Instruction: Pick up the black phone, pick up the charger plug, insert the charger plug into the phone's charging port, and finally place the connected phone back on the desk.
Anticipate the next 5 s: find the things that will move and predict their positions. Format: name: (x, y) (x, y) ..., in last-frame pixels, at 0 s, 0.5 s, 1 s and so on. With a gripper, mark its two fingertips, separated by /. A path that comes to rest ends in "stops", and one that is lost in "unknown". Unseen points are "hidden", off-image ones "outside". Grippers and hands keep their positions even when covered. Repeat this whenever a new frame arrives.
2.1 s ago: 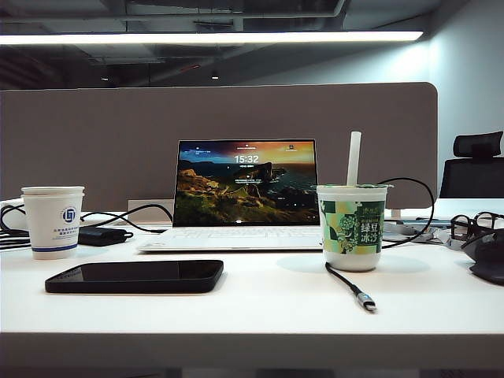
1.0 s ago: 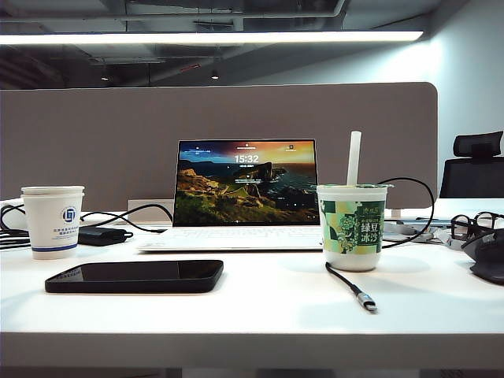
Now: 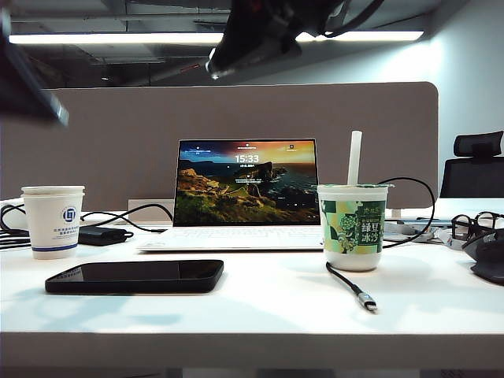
black phone: (135, 276) (135, 276) (135, 276) (135, 276) (135, 277) (135, 279) (138, 280) (140, 279) (138, 280) (124, 277) (112, 273)
robot's left gripper: (61, 113)/(62, 112) (36, 205)/(63, 171) (57, 281)/(104, 221) (70, 285)/(113, 225) (72, 300)/(115, 237) (86, 301)/(126, 237) (98, 292)/(134, 231) (102, 291)/(137, 230) (103, 291)/(138, 229) (107, 288)/(141, 229) (114, 275)/(133, 242)
robot's right gripper: (210, 67)/(211, 68) (188, 154)/(189, 154) (199, 172)/(200, 172) (181, 234)/(182, 233) (191, 249)/(192, 248) (183, 273)/(184, 273) (173, 260)/(173, 259) (182, 270)/(183, 269) (165, 271)/(166, 270) (142, 276)/(143, 276) (142, 276)/(143, 276)

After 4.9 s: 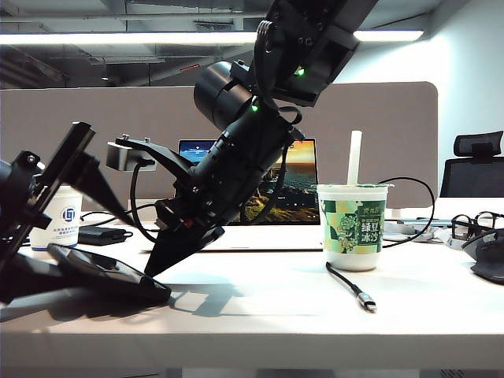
black phone: (111, 274) (118, 267) (132, 240) (154, 168) (157, 80) (144, 18) (119, 0) stops
robot's left gripper: (108, 286)/(140, 231) (119, 261)/(122, 257) (125, 251)/(128, 246) (156, 170)/(157, 166) (156, 79)/(157, 75) outside outside outside outside outside outside
robot's right gripper: (142, 276)/(142, 276) (144, 273)/(144, 273) (151, 243)/(151, 243) (178, 132)/(179, 132) (213, 5)/(213, 6) outside outside (368, 44)/(369, 45) (360, 172)/(396, 182) (324, 253)/(378, 265) (333, 265)/(385, 270)

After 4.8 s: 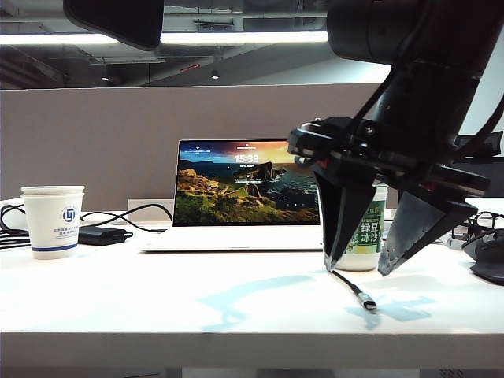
silver charger plug with black cable: (365, 301) (365, 301) (365, 301) (365, 301) (361, 301) (351, 299) (341, 300) (336, 303) stops
robot's right gripper: (327, 267)/(381, 275) (330, 265)/(382, 272) (320, 283)/(372, 293) (321, 291)/(373, 300) (353, 304)/(363, 306) (351, 305)/(359, 306) (324, 294)/(359, 302) (309, 278)/(343, 286) (309, 277)/(343, 286) (315, 266)/(350, 274) (315, 292)/(351, 296)

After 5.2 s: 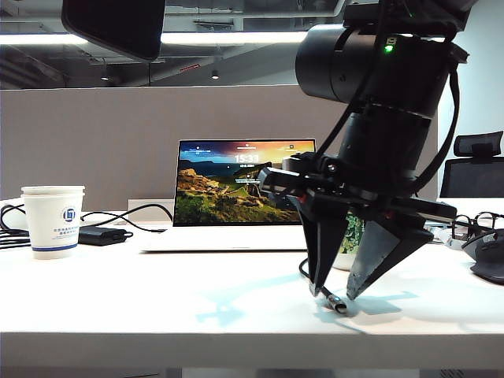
black phone: (116, 6) (116, 6) (116, 6) (116, 6) (116, 6) (116, 6) (116, 6) (118, 5) (126, 0) hidden hidden
silver charger plug with black cable: (336, 303) (336, 303) (332, 300) (282, 255) (237, 172) (230, 120) (250, 51) (251, 0) hidden hidden hidden
robot's right gripper: (313, 297)/(350, 301) (315, 302)/(346, 306) (329, 310)/(335, 311) (276, 259)/(280, 261) (225, 166)/(229, 168) (223, 119)/(226, 122) (245, 47)/(248, 50) outside outside outside outside

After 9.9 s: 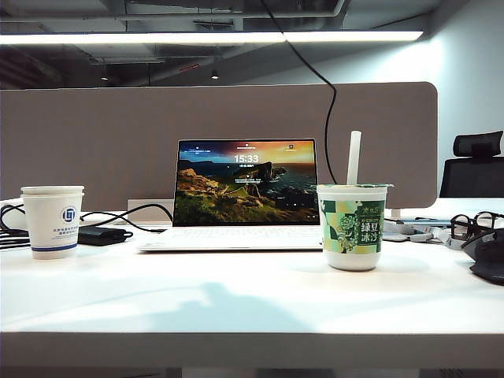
black phone: hidden hidden hidden hidden (160, 0) (168, 65) (184, 168) (185, 226) (185, 236) (181, 265) (178, 269)
silver charger plug with black cable: hidden hidden hidden hidden hidden (196, 13) (215, 117) (211, 176) (204, 191) (181, 236) hidden
robot's left gripper: outside outside outside outside outside (171, 62)/(173, 58) (192, 173)/(194, 170) (191, 221)/(193, 219) (190, 232)/(193, 230) (174, 261)/(192, 245) (154, 260)/(186, 237)

